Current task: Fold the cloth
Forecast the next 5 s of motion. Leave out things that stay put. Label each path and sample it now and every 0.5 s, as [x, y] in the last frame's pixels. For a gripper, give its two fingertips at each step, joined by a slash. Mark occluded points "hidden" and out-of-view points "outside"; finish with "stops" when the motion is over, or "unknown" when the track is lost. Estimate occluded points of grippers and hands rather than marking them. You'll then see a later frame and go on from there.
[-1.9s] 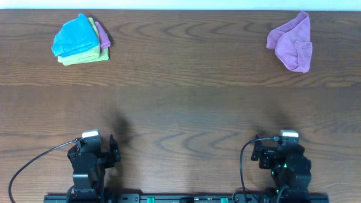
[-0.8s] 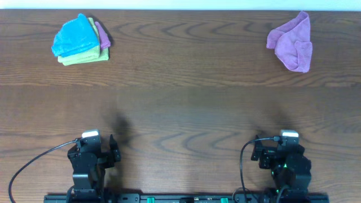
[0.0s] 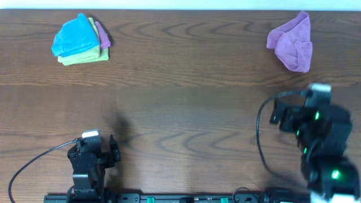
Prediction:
purple cloth: [292, 43] [292, 43] [292, 43] [292, 43] [292, 43] [291, 43] [265, 71] [209, 89] [177, 100] [180, 88] [190, 76]
robot's right gripper: [277, 95]/[312, 100] [298, 33]/[332, 41] [297, 33]/[326, 39] [292, 42]/[317, 50] [291, 51]/[302, 55] [301, 50]/[301, 50] [285, 33]/[285, 33] [206, 61]/[206, 61] [165, 69]/[165, 69] [177, 52]/[177, 52] [220, 41]/[247, 39]

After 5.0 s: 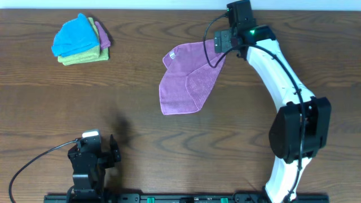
purple cloth: [190, 76] [190, 76] [190, 76] [190, 76] [190, 76] [190, 76] [193, 78] [195, 79] [198, 81] [201, 86] [202, 89]
robot's left gripper: [84, 140]/[112, 136] [98, 135]/[125, 134] [120, 102]/[144, 97] [139, 101]/[155, 85] [136, 101]/[150, 84] [136, 101]/[150, 84] [136, 101]/[150, 84] [137, 101]/[151, 85] [140, 106]/[154, 90] [151, 119]/[165, 104] [157, 127]/[170, 112]
robot's right gripper: [220, 41]/[247, 39] [186, 60]/[212, 56] [181, 73]/[205, 71] [178, 80]/[198, 80] [183, 79]/[195, 80] [186, 77]/[195, 78] [193, 81]/[193, 81] [217, 84]/[217, 84] [233, 89]/[234, 89] [237, 113]/[237, 113] [236, 118]/[236, 118]

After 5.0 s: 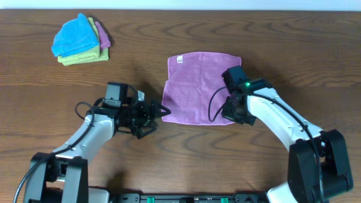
purple cloth: [202, 89] [202, 89] [202, 89] [202, 87] [191, 98] [190, 91] [189, 85] [190, 82] [189, 80] stops
robot's left gripper: [157, 127]/[170, 112] [155, 122]/[169, 107] [169, 120]/[182, 104] [175, 113]/[175, 112] [166, 124]/[166, 124] [163, 111]/[163, 111] [162, 91]/[162, 90] [166, 74]/[166, 73] [166, 70]/[166, 70] [161, 71]/[166, 67] [154, 69]/[168, 57]
robot's right gripper: [236, 118]/[236, 118] [235, 118]/[235, 118] [234, 118]/[234, 118] [235, 118]/[235, 118] [230, 127]/[230, 127] [228, 112]/[228, 112] [229, 91]/[229, 91] [229, 82]/[229, 82] [228, 77]/[228, 77] [228, 76]/[236, 79] [229, 69]/[242, 74]

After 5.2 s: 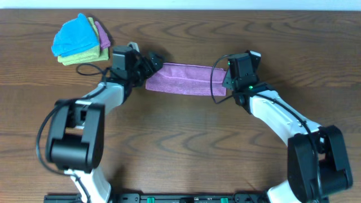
purple cloth: [187, 80] [187, 80] [187, 80] [187, 80] [186, 79] [182, 79] [174, 77] [171, 77] [169, 78] [166, 79] [165, 79]
robot's left gripper: [148, 69]/[163, 57] [163, 66]/[163, 65] [163, 75]/[163, 74] [162, 76]/[163, 76] [163, 77]/[163, 77] [163, 78]/[163, 77] [163, 78]/[164, 78] [165, 79]/[165, 79] [161, 78]/[161, 78] [140, 69]/[141, 68] [128, 70]/[129, 69]
robot's right gripper: [231, 74]/[244, 78] [218, 84]/[237, 95] [215, 80]/[232, 94] [210, 80]/[226, 95] [214, 81]/[215, 82] [205, 77]/[205, 77] [188, 68]/[188, 68] [177, 63]/[177, 63] [177, 66]/[177, 66] [168, 72]/[168, 72] [157, 80]/[159, 80]

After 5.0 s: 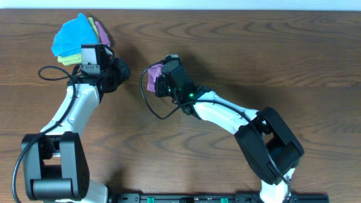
purple cloth: [165, 79] [164, 77] [162, 78] [157, 83] [158, 81] [160, 80] [161, 80] [161, 80] [161, 80] [161, 80] [164, 76]
robot's left gripper: [128, 70]/[129, 69] [126, 70]/[126, 69] [124, 66]/[124, 65] [116, 63]/[117, 63] [121, 71]/[121, 71] [123, 74]/[126, 72] [116, 85]/[132, 73] [122, 103]/[136, 89] [131, 115]/[141, 97] [145, 108]/[154, 92] [148, 94]/[154, 78]
robot's right gripper: [155, 80]/[160, 80] [140, 70]/[153, 69] [136, 73]/[149, 71] [135, 76]/[148, 74] [156, 73]/[168, 73] [157, 67]/[171, 67] [192, 76]/[221, 77] [235, 125]/[263, 129] [242, 124]/[269, 130] [242, 128]/[270, 132] [240, 129]/[268, 132]

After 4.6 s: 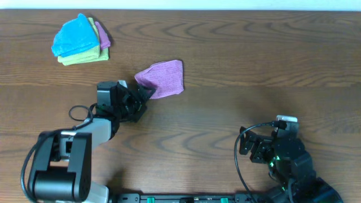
purple cloth: [161, 80] [165, 76] [169, 72] [178, 66] [182, 62] [169, 62] [149, 44] [121, 20] [99, 12] [88, 15] [85, 22]
robot's left gripper: [146, 105]/[154, 88] [149, 91]/[156, 76] [158, 82]/[166, 69] [170, 68]/[174, 65] [176, 64]/[177, 64] [158, 60]/[158, 60] [148, 42]/[148, 42] [118, 17]/[118, 17] [90, 6]/[91, 6] [87, 16]/[87, 16] [75, 27]/[76, 27]
robot's right gripper: [241, 128]/[270, 132] [239, 128]/[268, 132] [235, 131]/[263, 133] [229, 135]/[255, 135] stops

